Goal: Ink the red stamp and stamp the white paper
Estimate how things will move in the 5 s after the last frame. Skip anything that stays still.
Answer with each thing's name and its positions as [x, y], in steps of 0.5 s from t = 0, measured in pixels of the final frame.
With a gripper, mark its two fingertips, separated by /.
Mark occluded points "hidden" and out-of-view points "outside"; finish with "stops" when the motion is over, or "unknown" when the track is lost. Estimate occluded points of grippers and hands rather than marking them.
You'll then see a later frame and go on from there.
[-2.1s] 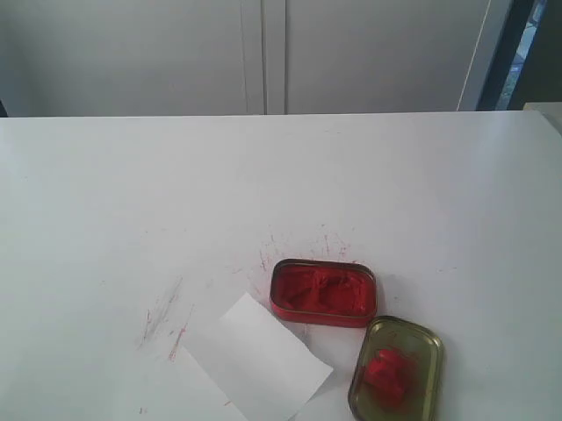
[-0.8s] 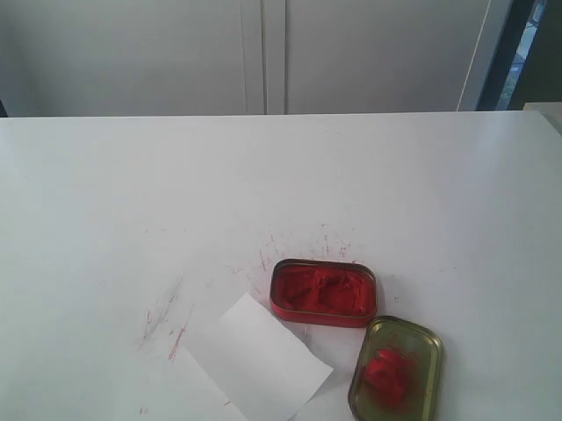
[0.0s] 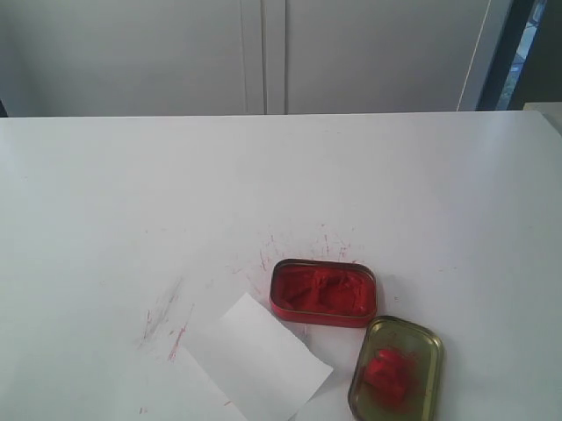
robot's right gripper: outside outside outside outside outside outside outside outside outside outside [539, 303]/[539, 303]

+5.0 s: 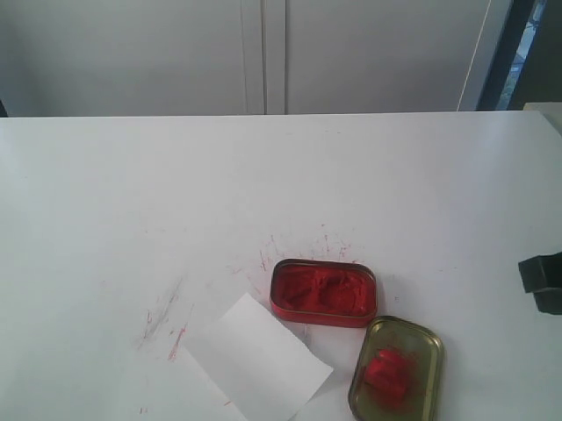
robot's right gripper: [539, 303]/[539, 303] [468, 328]/[468, 328] [425, 324]/[425, 324] [414, 349]/[414, 349] [403, 358]/[403, 358] [390, 369]/[400, 348] [381, 373]/[392, 352] [379, 377]/[391, 357] [377, 375]/[388, 354] [382, 386]/[393, 365] [384, 379]/[389, 369]

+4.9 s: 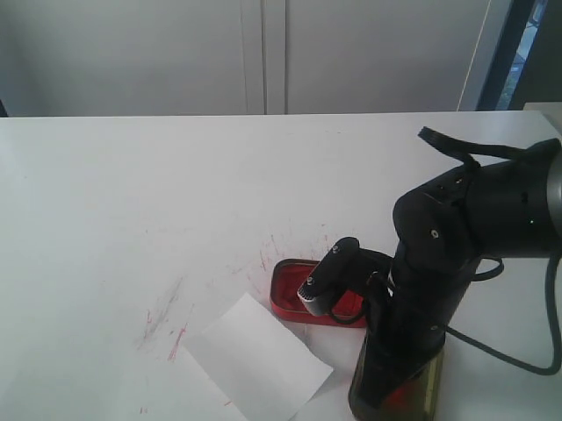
red stamp: [389, 377] [391, 377] [388, 341] [353, 293] [319, 278] [314, 281] [311, 282] [309, 287] [309, 284] [311, 272] [314, 263]
red ink tin: [323, 293] [323, 293] [323, 293] [323, 293] [323, 293] [323, 293] [323, 293] [323, 293] [323, 291] [324, 282] [328, 282]
robot's right gripper: [384, 379]/[389, 370] [390, 378]/[395, 368] [395, 357]/[401, 348] [355, 296]/[361, 288] [324, 277]/[330, 270] [312, 279]/[319, 274] [306, 282]/[314, 277] [306, 291]/[313, 287] [305, 289]/[312, 284] [307, 263]/[314, 258] [310, 263]/[318, 258]

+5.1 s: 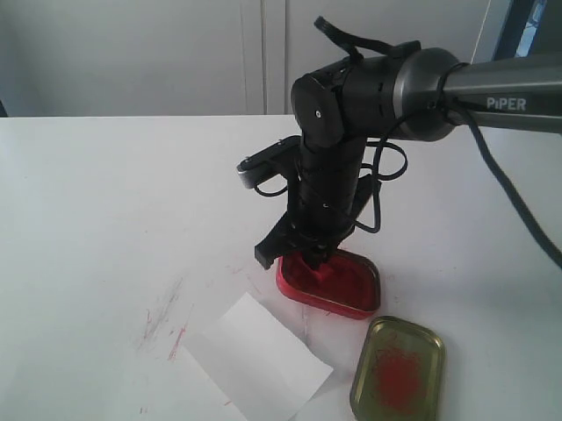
red stamp: [315, 261] [312, 261] [300, 272] [273, 304] [253, 331] [248, 341] [250, 351] [254, 359] stops
robot's right gripper: [310, 263]/[318, 258] [311, 262]/[318, 257] [307, 264]/[314, 259] [276, 300]/[283, 293] [248, 321]/[256, 313] [242, 341]/[251, 333] [248, 350]/[256, 343] [251, 361]/[259, 353] [251, 368]/[259, 360] stops

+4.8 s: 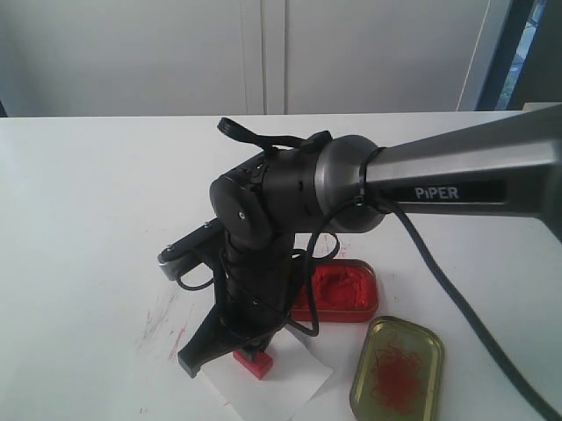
red stamp: [254, 359] [254, 359] [253, 358] [250, 354] [249, 347] [248, 339] [245, 339] [251, 349] [252, 349] [252, 348] [252, 343]
white paper: [258, 360] [258, 360] [257, 360] [254, 357] [252, 350] [250, 344] [247, 343] [253, 353] [254, 353] stops
robot's right gripper: [249, 368]/[257, 361] [249, 367]/[257, 360] [244, 354]/[252, 346] [243, 350]/[252, 343] [238, 330]/[246, 322] [241, 333]/[249, 326] [239, 332]/[247, 325] [243, 343]/[251, 335] [239, 344]/[248, 338] [246, 342]/[255, 337] [247, 342]/[256, 337]

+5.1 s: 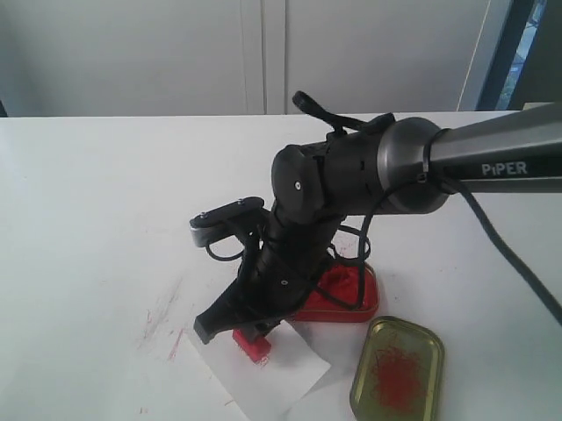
red stamp: [252, 342] [255, 300] [299, 269] [327, 238] [339, 232] [346, 239] [352, 243] stops
robot's right gripper: [247, 336]/[255, 331] [250, 295]/[259, 292] [296, 263]/[304, 263] [344, 218]/[350, 221] [330, 235]/[336, 239] [337, 231]/[347, 240] [365, 222]/[389, 235] [391, 212]/[400, 216] [445, 244]/[446, 244] [512, 283]/[512, 283] [549, 261]/[549, 261]

